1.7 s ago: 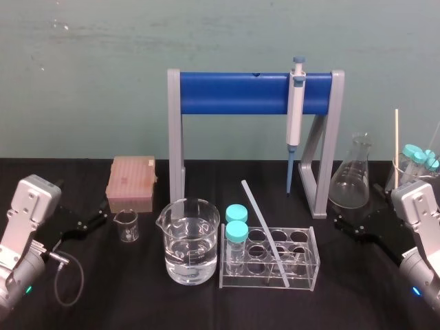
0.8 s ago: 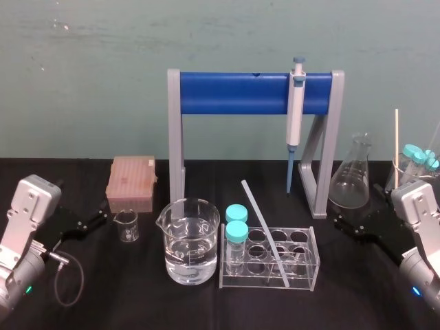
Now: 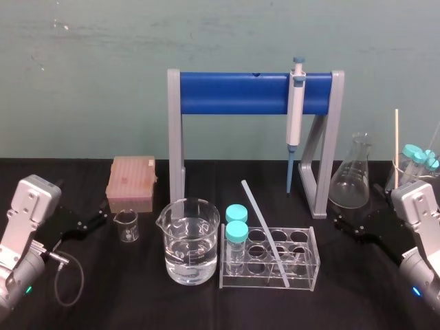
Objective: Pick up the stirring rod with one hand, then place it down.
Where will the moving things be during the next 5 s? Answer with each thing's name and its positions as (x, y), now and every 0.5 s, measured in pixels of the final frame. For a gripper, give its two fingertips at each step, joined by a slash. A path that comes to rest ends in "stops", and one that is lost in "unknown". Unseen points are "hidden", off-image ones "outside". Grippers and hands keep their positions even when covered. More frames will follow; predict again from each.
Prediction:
translucent white stirring rod: (265, 234) (265, 234) (265, 234) (265, 234) (265, 234) (265, 234) (266, 234) (266, 232) (278, 204) (293, 170) (317, 149)
robot's right gripper: (334, 206)/(371, 187) (292, 220)/(324, 195) (249, 218)/(277, 190) (225, 207)/(253, 184) (222, 204)/(251, 181) (225, 201)/(248, 183) (233, 196)/(242, 188) (238, 193)/(241, 191) (250, 168)/(253, 166) (278, 126)/(282, 123) (309, 97)/(312, 95)

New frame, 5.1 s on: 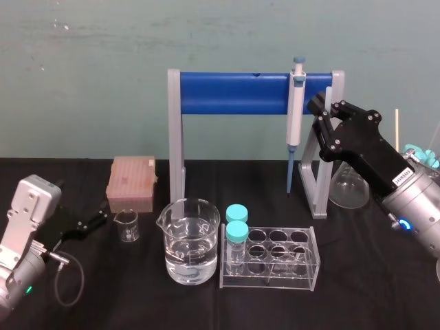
translucent white stirring rod: (322, 145) (325, 147) (325, 148) (323, 147) (322, 147) (321, 146) (321, 147) (322, 149) (312, 161) (296, 179) (282, 197)
robot's right gripper: (311, 98)/(314, 95) (314, 99)/(318, 97) (314, 100)/(317, 98) (312, 100)/(316, 98) (311, 99)/(315, 97) (310, 98)/(314, 96) (310, 99)/(314, 96) (311, 100)/(315, 98) (291, 126)/(294, 123) (275, 157)/(277, 154) (266, 154)/(268, 151)

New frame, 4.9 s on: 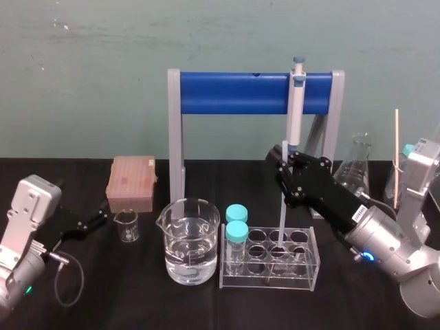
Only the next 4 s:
translucent white stirring rod: (283, 195) (279, 205) (275, 216) (273, 222) (272, 225) (271, 228) (267, 234) stops
robot's right gripper: (269, 151)/(271, 149) (261, 164)/(264, 162) (257, 177)/(260, 175) (254, 183)/(257, 181) (253, 188)/(256, 186) (251, 188)/(256, 183) (243, 192)/(261, 177) (246, 208)/(272, 184) (329, 195)/(367, 181)

